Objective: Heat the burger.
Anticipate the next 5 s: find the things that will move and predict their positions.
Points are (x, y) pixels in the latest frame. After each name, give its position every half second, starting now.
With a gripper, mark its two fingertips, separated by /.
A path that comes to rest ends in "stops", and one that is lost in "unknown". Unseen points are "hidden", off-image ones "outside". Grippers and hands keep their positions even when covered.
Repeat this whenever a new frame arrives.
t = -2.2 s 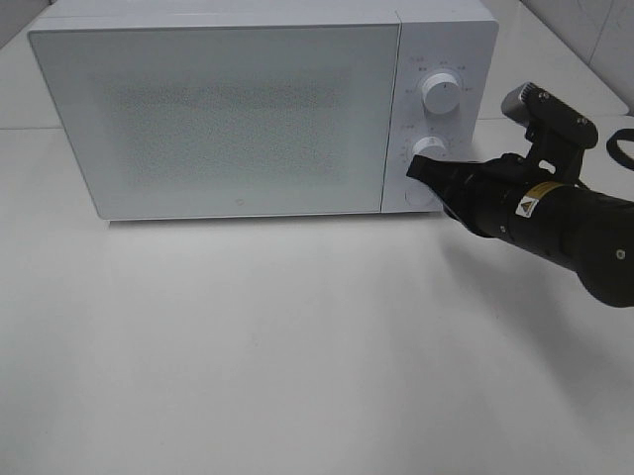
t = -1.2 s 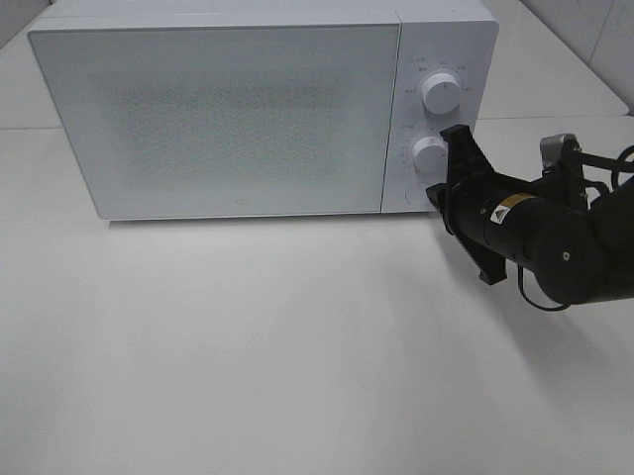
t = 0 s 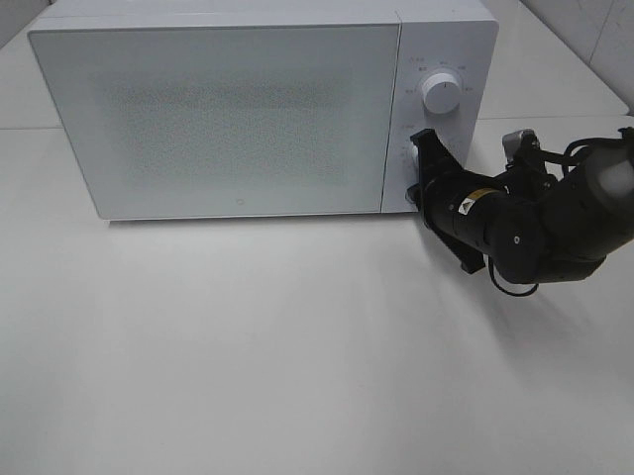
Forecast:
white microwave door: (226, 123) (226, 123) (224, 126) (217, 141) (210, 157) (181, 187) (135, 219) (116, 231) stops
right gripper: (409, 190)/(413, 196) (408, 191)/(412, 197) (407, 192)/(411, 198) (407, 192)/(411, 198) (407, 192)/(411, 198) (407, 192)/(411, 198) (423, 205)/(427, 211) (437, 196)/(441, 201) (427, 201)/(432, 199) (424, 227)/(429, 221) (434, 249)/(441, 243)

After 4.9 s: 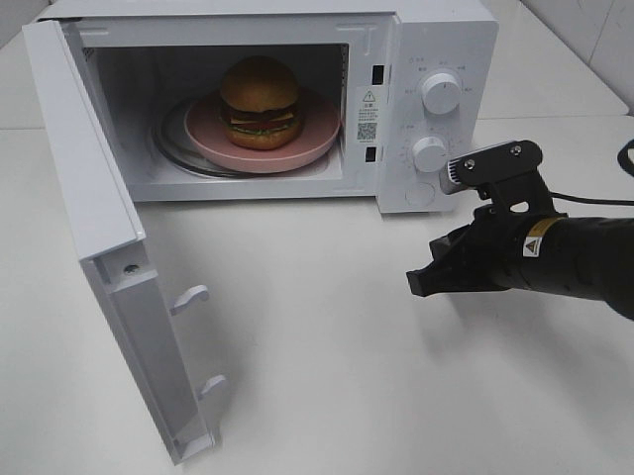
right gripper: (431, 247)/(436, 241) (435, 252)/(452, 247) (395, 251)/(436, 236) (332, 247)/(381, 234) (309, 222)/(357, 217) (285, 196)/(332, 201) (239, 201)/(258, 182) (236, 188)/(244, 159) (230, 180)/(239, 150) (235, 179)/(243, 150) (236, 172)/(244, 145)

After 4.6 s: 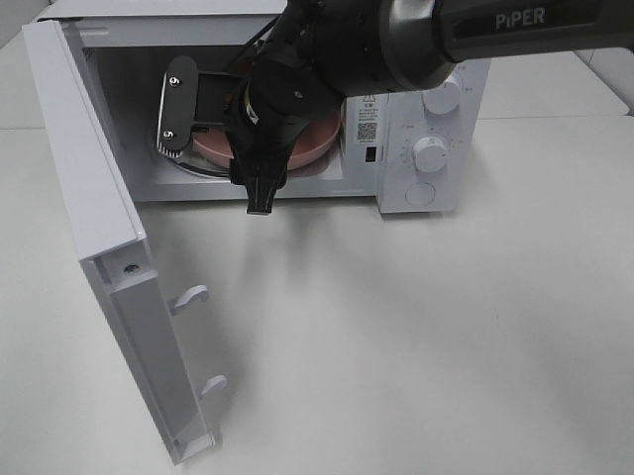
pink plate: (263, 130) (263, 130) (263, 130) (263, 130) (263, 130) (262, 129) (259, 126) (257, 122) (256, 123) (256, 126) (250, 141)
burger: hidden hidden (261, 104) (261, 104) (261, 104) (260, 104) (262, 108) (277, 117) (281, 119) (279, 115) (269, 123)
right gripper: (236, 179)/(244, 149) (236, 170)/(244, 143) (239, 172)/(246, 145) (246, 199)/(251, 163) (247, 212)/(253, 168) (247, 212)/(253, 168) (247, 198)/(253, 168) (248, 188)/(253, 173) (251, 189)/(254, 174) (262, 188)/(264, 174) (272, 202)/(272, 186)

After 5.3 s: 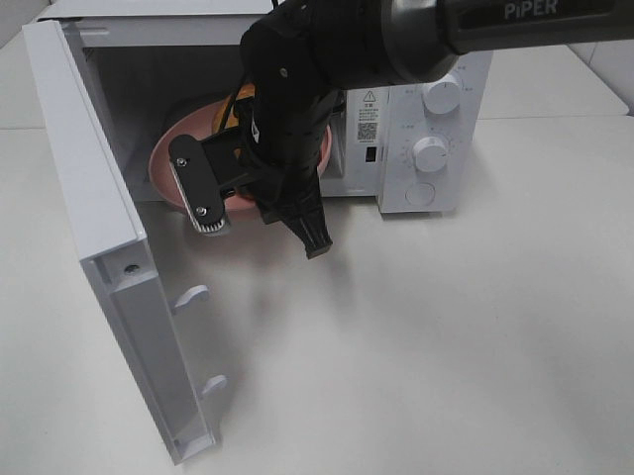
pink plate: (241, 154) (248, 148) (254, 150) (261, 141) (277, 148) (317, 178) (407, 223) (532, 272) (579, 251) (599, 249) (586, 276)
burger: (259, 133) (270, 126) (279, 126) (287, 119) (302, 126) (344, 153) (434, 198) (555, 256) (599, 243) (616, 247) (600, 280)
right gripper: (268, 219)/(267, 202) (283, 208)/(280, 190) (291, 206)/(288, 187) (301, 196)/(298, 175) (315, 205)/(312, 183) (354, 241)/(351, 217) (430, 297)/(427, 270) (518, 353)/(517, 326) (540, 302)/(544, 280) (550, 276)/(560, 257) (511, 286)/(525, 272)

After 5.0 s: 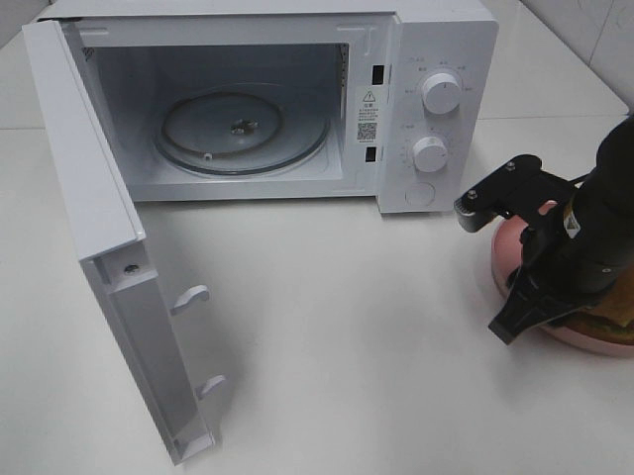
white microwave door: (115, 232) (115, 232) (115, 232) (115, 232) (115, 232) (115, 232) (115, 232) (115, 232) (128, 224) (142, 217) (163, 199)
right gripper: (511, 286)/(525, 272) (522, 269)/(569, 250) (556, 244)/(624, 231) (632, 222)/(632, 213) outside outside outside outside outside outside outside

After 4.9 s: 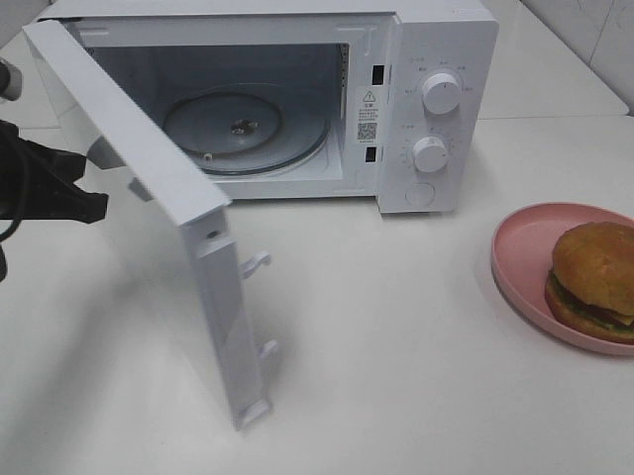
white microwave door: (153, 212) (204, 149) (225, 124) stops
left gripper: (82, 157)/(84, 165) (160, 143)/(163, 150) (236, 137)/(239, 143) (291, 134)/(295, 139) (334, 129)/(339, 134) (241, 148)/(249, 154) (40, 64)/(48, 73) outside outside outside outside

